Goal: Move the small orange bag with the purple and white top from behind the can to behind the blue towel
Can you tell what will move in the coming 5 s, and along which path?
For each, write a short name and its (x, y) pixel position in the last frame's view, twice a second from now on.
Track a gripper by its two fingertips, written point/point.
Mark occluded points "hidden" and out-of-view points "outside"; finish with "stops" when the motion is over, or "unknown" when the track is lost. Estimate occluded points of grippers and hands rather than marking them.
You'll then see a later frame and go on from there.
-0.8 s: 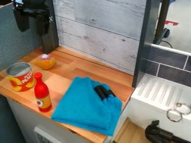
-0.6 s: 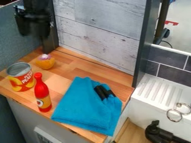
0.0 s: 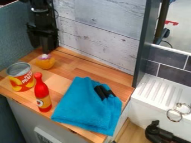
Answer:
orange toy with purple and white top: (45, 62) (45, 62) (44, 62) (43, 63) (45, 57) (66, 53) (85, 60) (88, 65) (91, 66) (89, 69) (87, 70)
black robot gripper: (36, 47)/(53, 49) (37, 49)/(53, 52) (38, 56)/(55, 58) (39, 60)/(54, 62) (43, 55)/(57, 57) (64, 50)/(77, 53) (81, 57)/(93, 59) (83, 63)/(95, 64) (84, 64)/(97, 64) (80, 65)/(96, 64) (75, 63)/(92, 62)

